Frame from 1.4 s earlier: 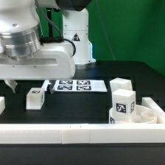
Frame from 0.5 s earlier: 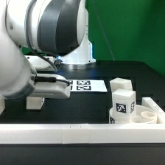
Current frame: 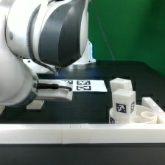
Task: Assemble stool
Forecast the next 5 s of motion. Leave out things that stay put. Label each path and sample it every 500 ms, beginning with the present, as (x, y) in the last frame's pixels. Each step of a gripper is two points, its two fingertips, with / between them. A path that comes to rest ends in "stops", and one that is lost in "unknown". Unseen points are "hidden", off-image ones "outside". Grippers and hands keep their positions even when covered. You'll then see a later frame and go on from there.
white stool leg: (36, 98) (41, 88) (47, 78) (51, 73) (54, 77) (63, 78) (89, 73) (112, 71) (131, 71) (146, 74) (154, 81)
white stool leg: (124, 106) (124, 106) (124, 106) (124, 106) (124, 106) (124, 106) (124, 106) (127, 107) (129, 108) stops
gripper: (23, 96)/(48, 97) (27, 98)/(40, 98) (32, 87)/(46, 87) (44, 68)/(58, 71) (49, 70)/(64, 72) (56, 68)/(71, 70) (85, 55)/(102, 56) (100, 56)/(118, 56) (132, 56)/(150, 56) (136, 57)/(153, 56) (148, 64)/outside

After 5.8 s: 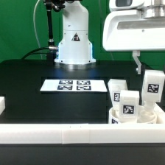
white stool leg: (152, 89) (154, 92) (152, 93) (151, 95) (150, 98) (149, 99) stops
gripper: (146, 73)/(164, 73) (147, 77)/(164, 77) (145, 78)/(162, 78) (145, 80)/(162, 80) (143, 84)/(160, 84) (136, 83)/outside (130, 72)/(164, 72) (129, 76)/(163, 76) (126, 72)/(159, 75) (132, 72)/outside (148, 79)/outside

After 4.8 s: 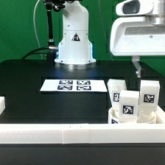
white stool leg: (129, 108) (129, 108) (129, 108) (129, 108) (129, 108) (129, 107) (129, 107) (128, 107) (127, 107) (126, 107) (125, 107)
white stool leg: (118, 96) (118, 96) (118, 96) (118, 96) (118, 96) (120, 96) (120, 95) stops
gripper: (143, 76)/outside (147, 79)/outside (145, 73)/outside (139, 81)/outside (142, 86)/(164, 87) (144, 87)/(161, 87) (143, 86)/(158, 88) (148, 85)/(157, 87) (151, 85)/(154, 88) (156, 86)/(151, 88) (158, 81)/(151, 84)

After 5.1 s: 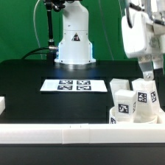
gripper: (158, 76)/(152, 78) (155, 77)/(156, 78) (155, 73)/outside (149, 74)/outside (143, 76)/outside (140, 78)/outside (137, 78)/(163, 75) (136, 82)/(162, 78) (137, 81)/(162, 77) (138, 82)/(164, 78) (137, 86)/(161, 82)

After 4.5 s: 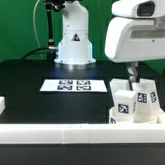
white stool leg: (146, 97) (144, 98) (143, 98) (142, 98) (144, 98) (148, 98) (150, 99) (152, 100) (153, 101) stops
round white stool seat: (133, 117) (132, 117) (131, 117) (129, 117) (129, 117) (131, 117) (132, 117) (133, 117) stops
white stool leg: (125, 107) (124, 107) (122, 106) (119, 106) (119, 106) (121, 106) stops
gripper: (138, 82)/(164, 78) (137, 86)/(161, 82) (140, 87)/(156, 84) (140, 86)/(153, 84) (139, 85)/(155, 85) (140, 84)/(157, 87) (144, 84)/(158, 88) (147, 84)/(157, 88) (151, 85)/(153, 89) (154, 85)/(151, 90) (162, 77)/(163, 85)

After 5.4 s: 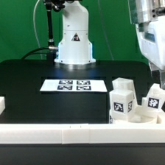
gripper: (157, 79)/outside (162, 78)/outside (155, 80)/outside (151, 83)/outside (147, 86)/outside (145, 88)/outside (144, 89)/outside (146, 87)/outside (145, 91)/(163, 85) (141, 95)/(160, 89) (146, 94)/(156, 91)

